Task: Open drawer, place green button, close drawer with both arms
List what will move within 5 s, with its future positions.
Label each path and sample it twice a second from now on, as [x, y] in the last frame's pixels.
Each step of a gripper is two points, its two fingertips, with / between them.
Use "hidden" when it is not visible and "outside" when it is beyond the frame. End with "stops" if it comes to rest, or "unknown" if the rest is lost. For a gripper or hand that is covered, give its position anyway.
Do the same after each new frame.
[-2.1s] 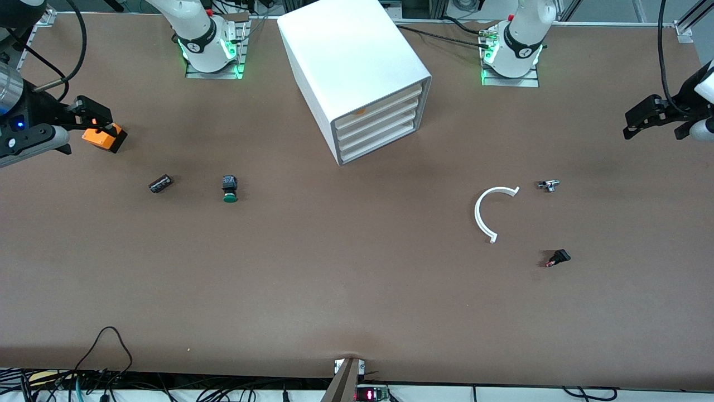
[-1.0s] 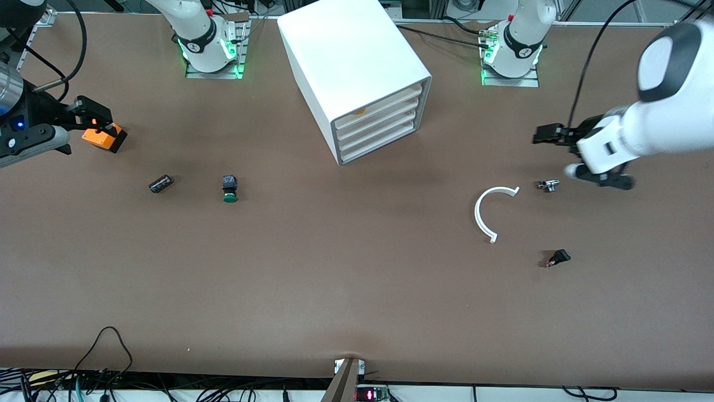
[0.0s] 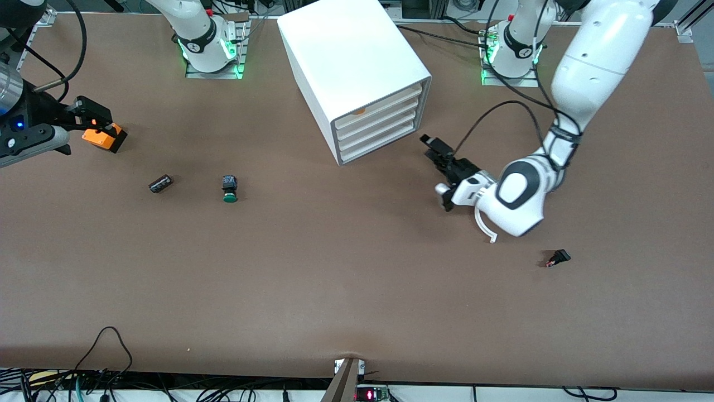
white drawer: [369, 123] [369, 123] [369, 123] [370, 124] [371, 125] [372, 128] [379, 138] [383, 143] stops
robot's left gripper: [423, 138]/[427, 152] [384, 132]/[385, 143] [374, 128]/[374, 137] [363, 125]/[364, 129] [365, 130]/[366, 131] [371, 142]/[371, 143] [377, 155]/[377, 156] [380, 159]/[380, 161] [383, 167]/[386, 172] [403, 168]/[412, 173] [467, 190]/[482, 201]
robot's right gripper: [72, 150]/[114, 135] [72, 150]/[114, 135] [71, 150]/[114, 135] [69, 151]/[111, 136] [69, 152]/[112, 138] [80, 154]/[123, 142] [130, 163]/[169, 151] [173, 202]/[207, 192] [202, 196]/[231, 191] [219, 186]/[247, 183] [219, 184]/[246, 181]

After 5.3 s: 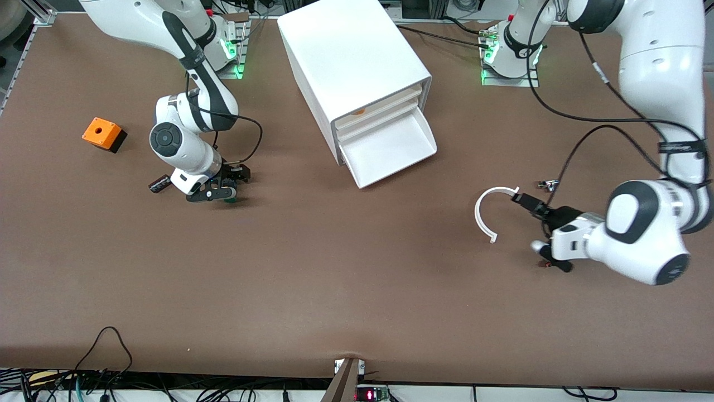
green push button: [230, 189] [230, 189] [229, 191] [244, 192] [304, 183] [334, 171] [364, 158] [375, 154] stops
robot's left gripper: [512, 197]/[531, 212] [556, 197]/[588, 214] [543, 202]/[582, 204] [521, 208]/[559, 197] [518, 206]/[555, 195] [518, 205]/[555, 194] [523, 205]/[560, 195] [521, 205]/[557, 194] [518, 205]/[554, 195] [473, 222]/[504, 211] [417, 214]/[444, 201]
robot's right gripper: [220, 183]/[244, 180] [226, 183]/[240, 181] [226, 184]/[238, 183] [228, 186]/[241, 184] [320, 173]/[335, 174] [370, 165]/[384, 167] [379, 152]/[392, 154] [373, 145]/[385, 148] [366, 147]/[391, 153] [306, 176]/[341, 181] [200, 186]/[240, 180]

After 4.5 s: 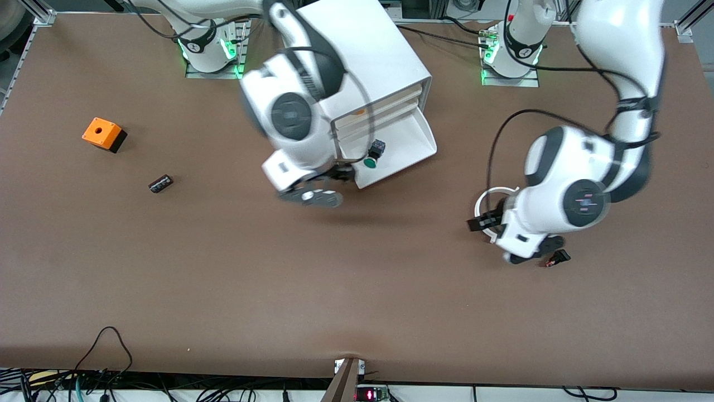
green push button: [374, 154] [374, 154] [372, 151] [367, 141] [361, 132] hidden hidden hidden hidden hidden hidden
white drawer: [386, 146] [386, 146] [384, 143] [378, 135] [373, 127] stops
robot's left gripper: [472, 222]/[503, 211] [416, 214]/[443, 201] [403, 192]/[429, 181] [386, 170]/[412, 159] [375, 155]/[401, 145] [368, 144]/[394, 135] [368, 148]/[395, 139] [399, 180]/[428, 172] [462, 188]/[494, 184] [530, 184]/[565, 182] [581, 164]/[621, 162]
robot's right gripper: [304, 177]/[340, 181] [199, 186]/[239, 179] [120, 161]/[160, 147] [65, 139]/[107, 122] [67, 142]/[109, 125] [68, 144]/[110, 127] [61, 146]/[105, 129] stops

